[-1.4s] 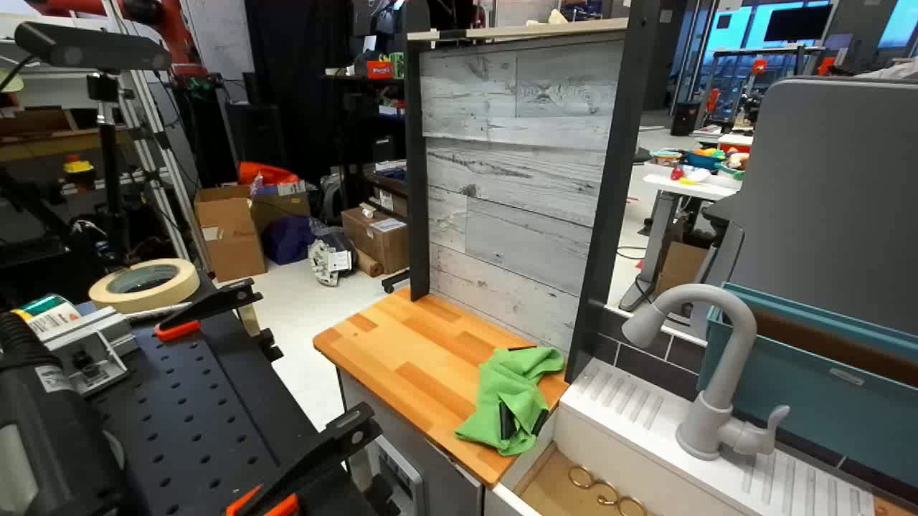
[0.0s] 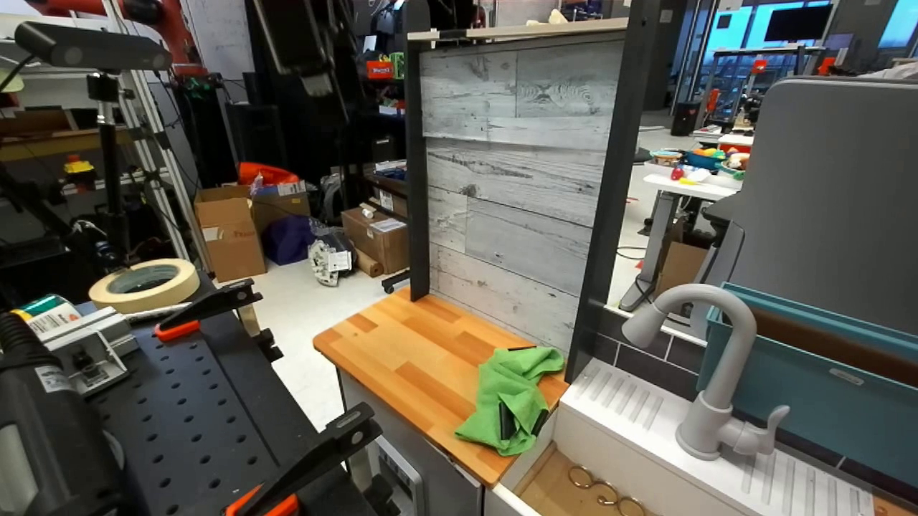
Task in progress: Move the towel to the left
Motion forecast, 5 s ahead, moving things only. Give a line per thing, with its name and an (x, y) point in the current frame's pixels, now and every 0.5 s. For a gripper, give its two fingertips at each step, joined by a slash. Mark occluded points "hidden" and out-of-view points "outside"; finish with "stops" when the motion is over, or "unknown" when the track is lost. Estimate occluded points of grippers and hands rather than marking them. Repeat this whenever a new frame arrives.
green towel: (511, 398) (511, 398) (511, 398) (511, 398) (511, 398) (510, 399) (507, 399) (491, 390) (462, 369) (433, 348) (422, 337)
gripper: (337, 120)/(354, 100) (414, 240)/(428, 203) (478, 320)/(494, 282) (503, 358)/(516, 320) (506, 358)/(519, 320) (499, 391)/(512, 351) (493, 408)/(506, 368) (469, 418)/(483, 378) (445, 404)/(457, 368) (412, 379)/(420, 348) (395, 361)/(402, 334)

